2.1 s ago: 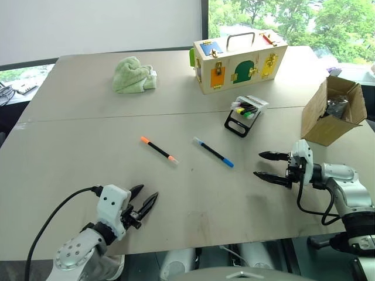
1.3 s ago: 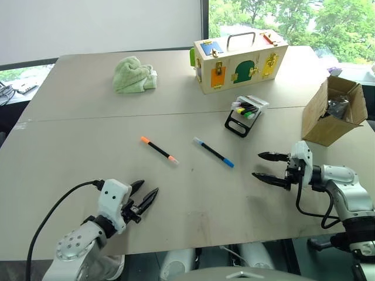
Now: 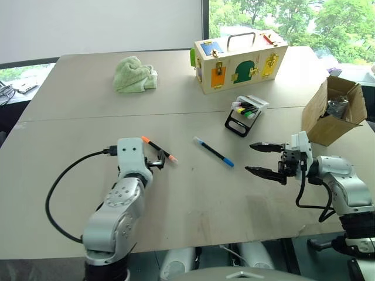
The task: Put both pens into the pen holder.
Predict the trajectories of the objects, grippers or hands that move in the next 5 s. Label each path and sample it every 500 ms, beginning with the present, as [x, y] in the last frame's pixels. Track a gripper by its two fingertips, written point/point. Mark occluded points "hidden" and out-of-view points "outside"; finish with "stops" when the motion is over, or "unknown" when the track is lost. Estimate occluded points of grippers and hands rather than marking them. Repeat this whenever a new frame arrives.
black pen with orange ends: [159, 150] [158, 152] hidden hidden hidden [207, 142] [210, 141] [223, 123] [239, 101] [241, 104] [244, 106]
left gripper: [144, 152]/[162, 150] [146, 151]/[164, 148] [147, 152]/[160, 150] [147, 152]/[152, 152] [179, 144]/[183, 146] [207, 137]/[211, 141] [204, 133]/[217, 144] [189, 128]/[208, 145] [174, 124]/[194, 143] [170, 118]/[191, 138] [169, 118]/[190, 139]
right gripper: [250, 146]/[245, 167] [247, 144]/[243, 168] [246, 144]/[242, 168] [247, 143]/[241, 165] [223, 131]/[215, 147] [204, 121]/[196, 130] [203, 121]/[199, 125] [212, 105]/[208, 111] [224, 85]/[220, 94] [224, 91]/[222, 103] [228, 94]/[226, 117]

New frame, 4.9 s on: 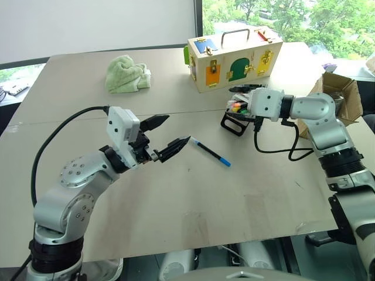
black pen with blue ends: [211, 152] [209, 153] [207, 154] [206, 155] [192, 135] [187, 136] [203, 150] [210, 156] [220, 140] [235, 114] [241, 106]
left gripper: [170, 115]/[190, 136] [167, 129]/[186, 150] [164, 143]/[182, 164] [162, 155]/[178, 176] [165, 125]/[179, 133] [172, 116]/[175, 118] [203, 133]/[206, 137] [211, 134]/[216, 142] [202, 129]/[211, 140] [187, 122]/[201, 135] [177, 128]/[191, 141]
right gripper: [229, 90]/[227, 113] [226, 114]/[224, 131] [223, 138]/[222, 149] [221, 158]/[220, 163] [212, 146]/[210, 151] [209, 146]/[207, 152] [212, 148]/[206, 170] [205, 153]/[202, 161] [212, 134]/[209, 140] [224, 103]/[221, 110] [232, 104]/[227, 116]

